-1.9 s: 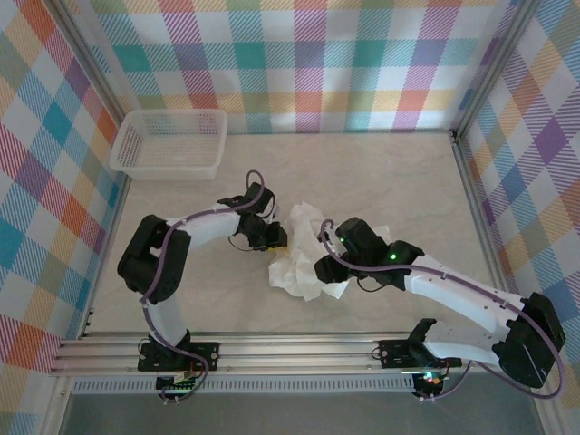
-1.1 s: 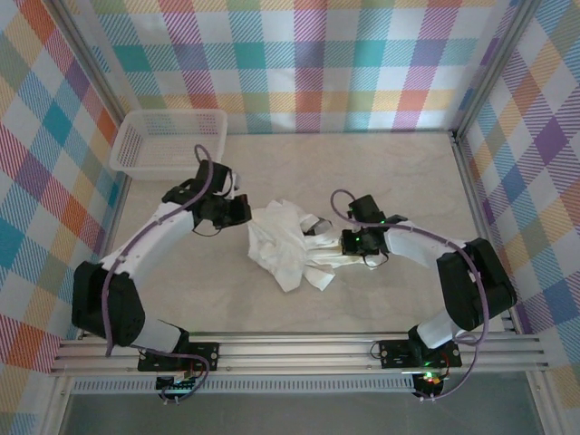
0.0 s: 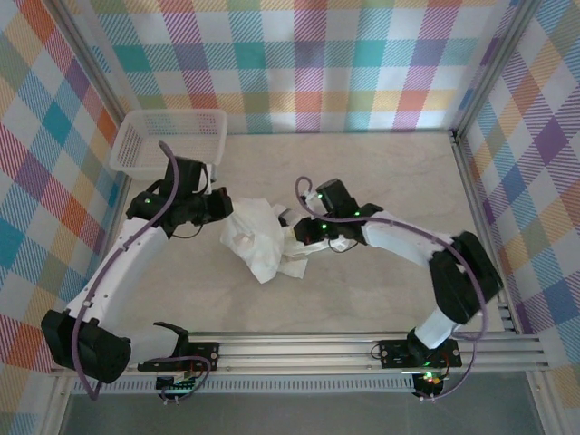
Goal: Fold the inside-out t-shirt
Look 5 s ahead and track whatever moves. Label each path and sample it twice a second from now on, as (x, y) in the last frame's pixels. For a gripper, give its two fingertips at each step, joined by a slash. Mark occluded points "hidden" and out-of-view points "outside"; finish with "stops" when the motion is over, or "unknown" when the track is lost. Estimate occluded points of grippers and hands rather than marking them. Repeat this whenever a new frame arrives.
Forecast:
white t-shirt: (274, 238) (281, 210) (286, 212) (288, 233) (290, 254) (290, 252) stops
robot's left gripper: (228, 206)/(229, 206) (209, 169)/(209, 169) (182, 161)/(182, 161) (228, 236)/(234, 233) (291, 240)/(303, 244) (291, 251)/(291, 251) (254, 203)/(254, 203) (255, 209)/(258, 209) (238, 181)/(246, 179) (218, 192)/(227, 191) (212, 198)/(221, 196)
robot's right gripper: (296, 234)/(296, 234) (342, 182)/(343, 182) (391, 152)/(391, 152) (355, 222)/(355, 222) (355, 209)/(355, 209) (360, 194)/(360, 194) (360, 197)/(360, 197) (354, 200)/(355, 200) (317, 183)/(327, 179) (275, 204)/(273, 190) (272, 214)/(266, 198)

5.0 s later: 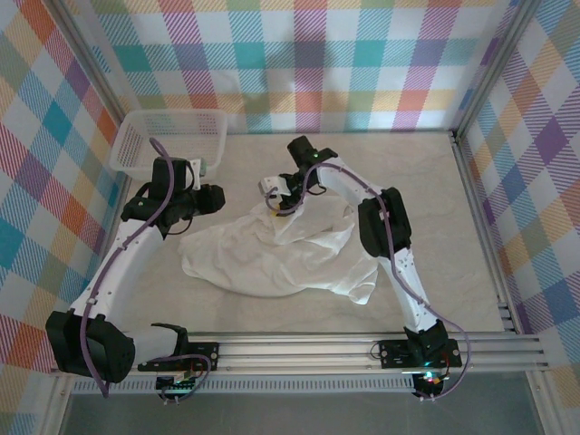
white t-shirt: (290, 248) (290, 248) (290, 248) (290, 246) (290, 243) (289, 238) (286, 229) (283, 220) stops
robot's left gripper: (212, 198)/(221, 196) (212, 199)/(221, 198) (212, 201)/(221, 200) (200, 207)/(210, 205) (180, 260)/(189, 252) (181, 245)/(181, 245) (96, 131)/(96, 131) (182, 261)/(191, 253) (206, 260)/(218, 256) (228, 238)/(237, 239) (193, 217)/(193, 217)
robot's right gripper: (272, 214)/(266, 198) (263, 217)/(258, 206) (263, 216)/(261, 211) (260, 204)/(260, 204) (275, 156)/(275, 156) (274, 163)/(274, 163) (417, 65)/(417, 65) (385, 197)/(385, 197) (381, 222)/(381, 222) (378, 218)/(379, 218) (405, 210)/(405, 210)

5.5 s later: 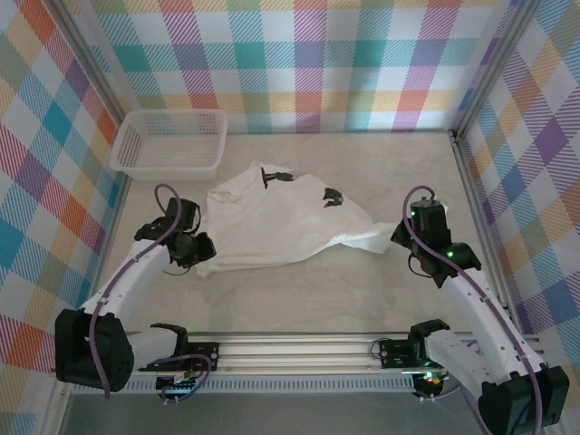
robot's left gripper: (204, 256)/(210, 253) (208, 253)/(219, 251) (204, 253)/(214, 253) (203, 249)/(211, 249) (210, 246)/(219, 247) (212, 250)/(219, 252) (205, 255)/(213, 258) (202, 255)/(212, 256) (202, 254)/(212, 256) (201, 254)/(204, 255) (205, 244)/(205, 244)
robot's right gripper: (408, 226)/(408, 227) (397, 226)/(397, 226) (396, 226)/(396, 226) (396, 225)/(396, 225) (395, 226)/(395, 226) (395, 225)/(395, 226) (395, 225)/(395, 226) (395, 225)/(395, 226) (395, 226)/(395, 226) (394, 226)/(394, 226) (395, 220)/(395, 220)

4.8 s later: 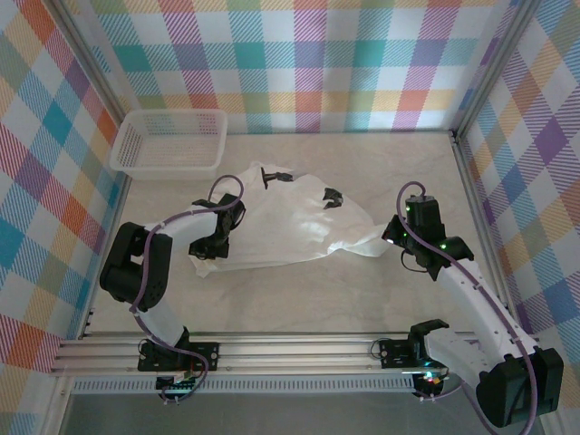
white t-shirt: (284, 218) (281, 198) (290, 163) (305, 213) (312, 206) (321, 206) (335, 222) (336, 216) (337, 210) stops
robot's left gripper: (203, 255)/(203, 255) (167, 161)/(167, 161) (41, 109)/(41, 109) (78, 116)/(78, 116) (22, 147)/(22, 147) (173, 96)/(173, 96) (200, 116)/(211, 111) (281, 194)/(282, 194) (249, 212)/(250, 212) (236, 189)/(238, 188) (258, 178)/(263, 176)
robot's right gripper: (394, 226)/(394, 226) (411, 151)/(411, 151) (553, 43)/(553, 43) (526, 29)/(526, 29) outside (429, 22)/(429, 22) (388, 74)/(408, 78) (419, 174)/(425, 178) (393, 212)/(393, 212) (386, 174)/(387, 175) (429, 245)/(434, 253)

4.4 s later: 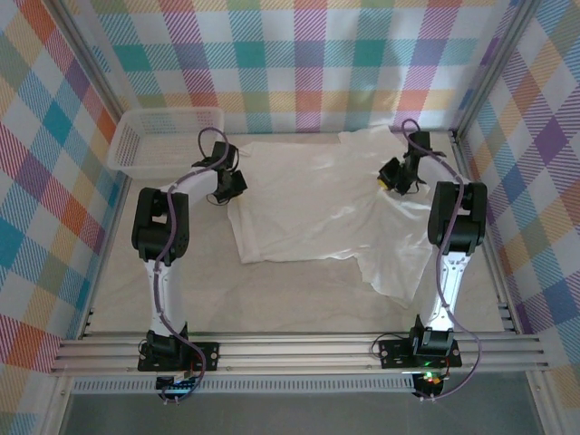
robot's left gripper: (235, 191)/(235, 191) (250, 167)/(255, 165) (249, 209)/(255, 208) (241, 216)/(248, 214) (240, 234)/(250, 232) (254, 252)/(264, 255) (249, 256)/(249, 256) (219, 222)/(219, 222) (229, 221)/(238, 221) (247, 219)/(255, 222) (223, 223)/(223, 223)
robot's right gripper: (381, 182)/(381, 182) (433, 227)/(438, 234) (422, 271)/(427, 279) (408, 285)/(414, 296) (399, 289)/(399, 290) (383, 239)/(395, 247) (350, 216)/(361, 223) (360, 209)/(369, 214) (357, 204)/(367, 210) (358, 208)/(368, 215) (361, 213)/(370, 219)

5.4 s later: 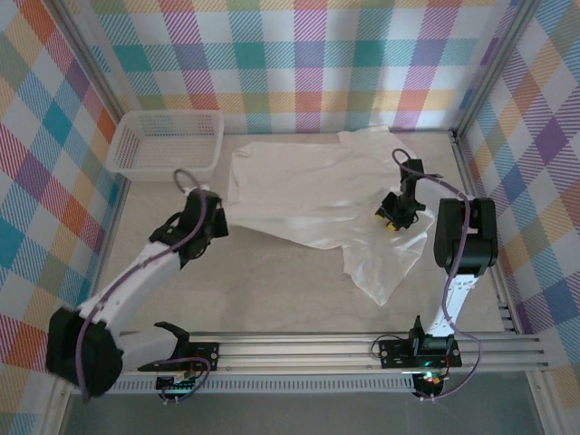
robot's left gripper: (212, 218)/(212, 218) (203, 232)/(209, 229) (211, 227)/(224, 222) (233, 205)/(242, 204) (221, 205)/(228, 204) (254, 223)/(255, 223) (213, 241)/(214, 241) (219, 221)/(226, 218) (221, 233)/(229, 230) (219, 253)/(234, 247) (219, 265)/(233, 258)
robot's right gripper: (379, 218)/(387, 224) (383, 205)/(392, 214) (393, 227)/(403, 237) (392, 250)/(397, 255) (407, 248)/(412, 254) (385, 243)/(390, 248) (396, 246)/(401, 251) (434, 239)/(445, 256) (431, 246)/(442, 260) (435, 245)/(435, 245) (420, 244)/(420, 244)

